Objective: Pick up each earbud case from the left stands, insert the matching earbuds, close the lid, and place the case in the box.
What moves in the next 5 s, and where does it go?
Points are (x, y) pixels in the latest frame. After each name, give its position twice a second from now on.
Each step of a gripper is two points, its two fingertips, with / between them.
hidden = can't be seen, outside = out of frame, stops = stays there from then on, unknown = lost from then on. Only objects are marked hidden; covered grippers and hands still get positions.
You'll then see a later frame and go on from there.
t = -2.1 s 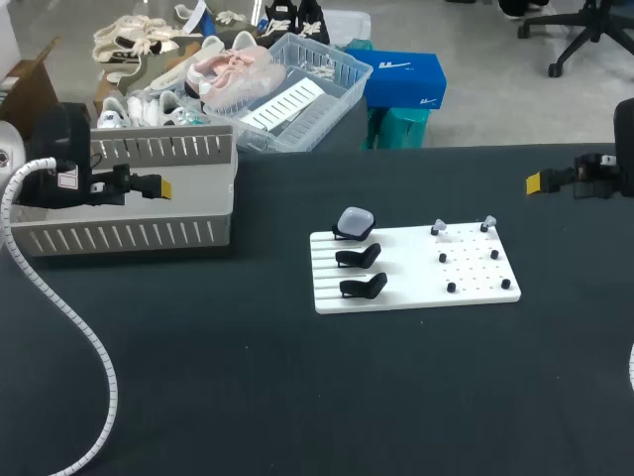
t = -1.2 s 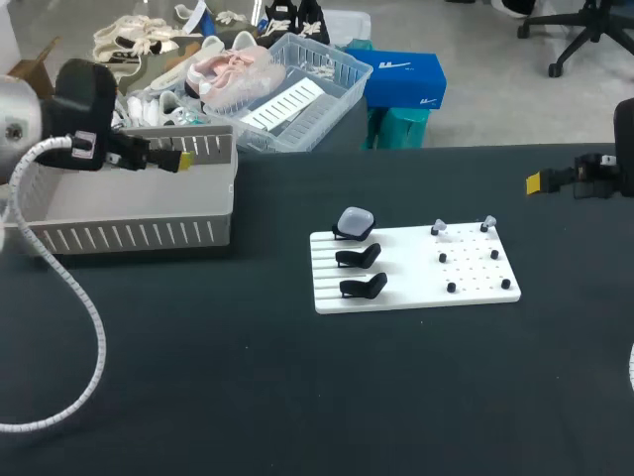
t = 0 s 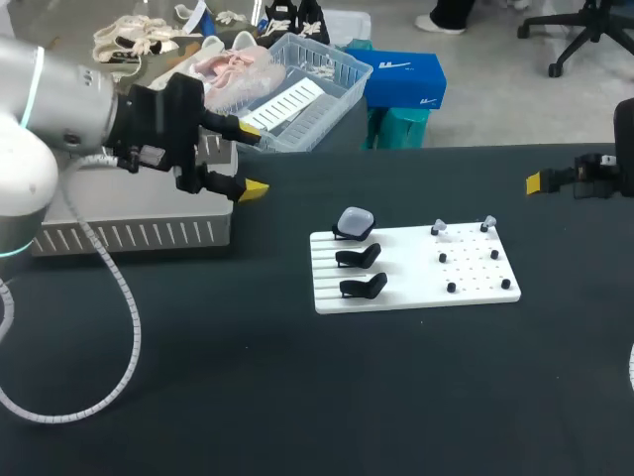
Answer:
robot's left gripper: (258, 142)/(264, 190) (292, 170)/(296, 213) (320, 190)/(326, 231) (320, 188)/(325, 228) (332, 191)/(338, 233) (332, 210)/(343, 246) (329, 213)/(341, 248) (330, 210)/(337, 245) (337, 206)/(342, 238) (341, 211)/(346, 238) (341, 212)/(346, 237)

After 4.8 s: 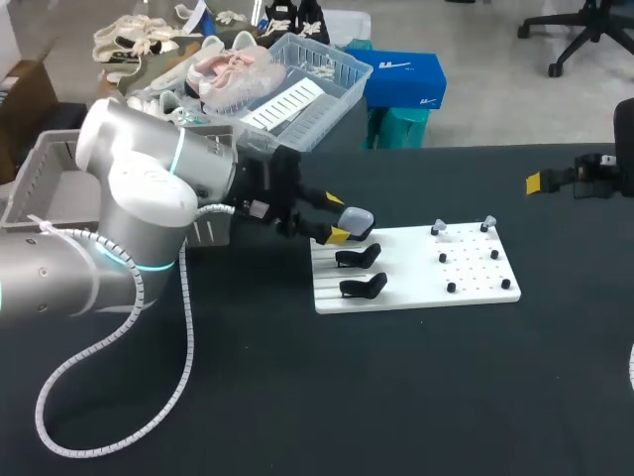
robot's left gripper: (341, 210)/(346, 238) (342, 215)/(346, 237) (342, 220)/(345, 236) (343, 220)/(346, 236) (344, 222)/(347, 236) (344, 222)/(347, 234) (344, 222)/(347, 233) (344, 222)/(346, 233) (341, 217)/(347, 240) (343, 222)/(347, 236) (343, 223)/(345, 233)

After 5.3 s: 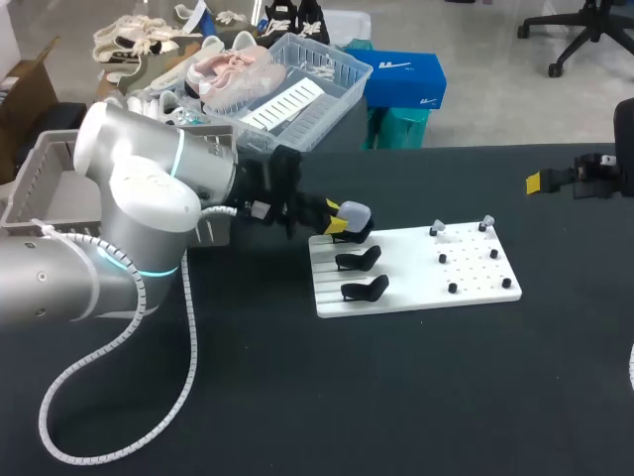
lavender earbud case: (353, 217) (359, 198) (380, 192) (389, 188) (394, 183) (394, 185) (394, 187) (394, 188) (394, 188) (400, 188) (401, 198)
robot's left gripper: (342, 218)/(344, 227) (346, 198)/(349, 208) (367, 193)/(371, 203) (387, 189)/(390, 201) (384, 182)/(386, 194) (385, 184)/(387, 196) (385, 187)/(387, 199) (384, 190)/(386, 202) (384, 195)/(386, 207) (390, 185)/(393, 198) (391, 199)/(394, 213)
robot's right gripper: (532, 188)/(574, 192) (532, 188)/(574, 192) (532, 188)/(574, 192) (497, 202)/(538, 198) (434, 207)/(473, 196) (404, 205)/(442, 194) (407, 201)/(445, 192) (410, 196)/(448, 187) (411, 179)/(449, 169) (446, 180)/(488, 173) (485, 200)/(530, 197)

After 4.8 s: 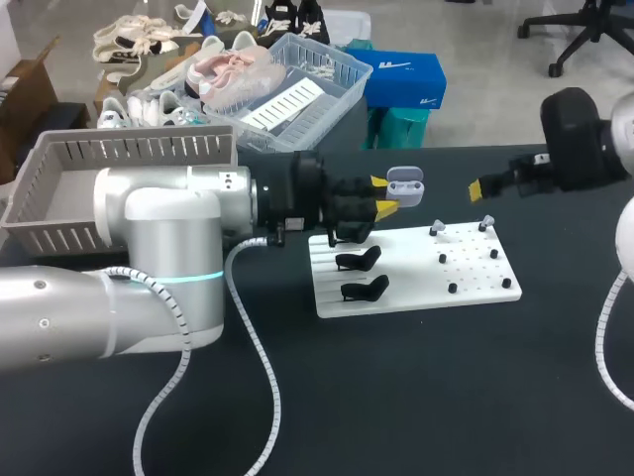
lavender earbud case: (404, 188) (394, 212) (382, 225) stops
robot's left gripper: (394, 191)/(397, 204) (381, 218)/(384, 232) (371, 228)/(374, 242) stops
robot's right gripper: (475, 195)/(519, 190) (488, 201)/(533, 197) (486, 203)/(531, 200) (487, 219)/(534, 211) (486, 221)/(530, 193) (485, 230)/(519, 201) (477, 236)/(509, 211) (485, 237)/(508, 220) (489, 238)/(508, 225) (488, 234)/(507, 220) (485, 232)/(502, 219)

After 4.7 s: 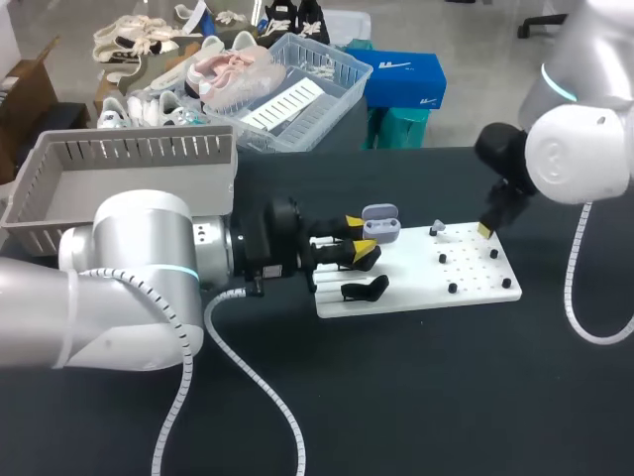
robot's right gripper: (486, 234)/(503, 221) (486, 231)/(504, 218) (482, 231)/(499, 218) (481, 235)/(501, 220) (487, 233)/(502, 222) (489, 233)/(502, 224) (488, 231)/(499, 224) (489, 228)/(496, 224) (490, 223)/(496, 219) (486, 221)/(492, 217) (475, 229)/(482, 223)

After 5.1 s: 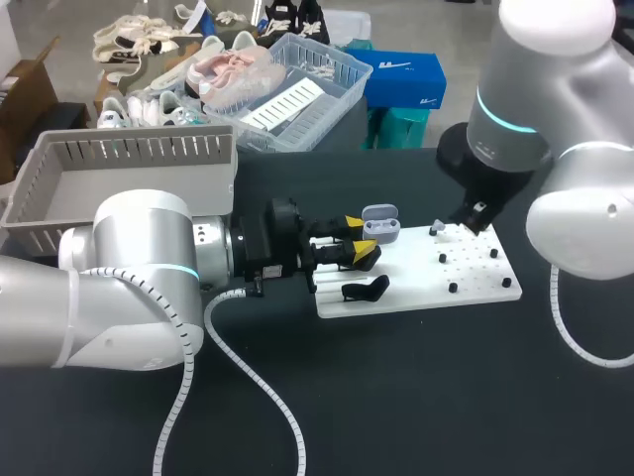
lavender earbud: hidden hidden hidden (449, 215) (428, 213) (411, 213) (401, 213) (391, 213) stops
robot's right gripper: (476, 229)/(482, 224) (475, 232)/(482, 227) (484, 223)/(493, 222) (459, 223)/(470, 225) (421, 219)/(432, 222) (409, 221)/(419, 224) (396, 223)/(406, 226) (391, 224)/(401, 227) (389, 226)/(398, 229) stops

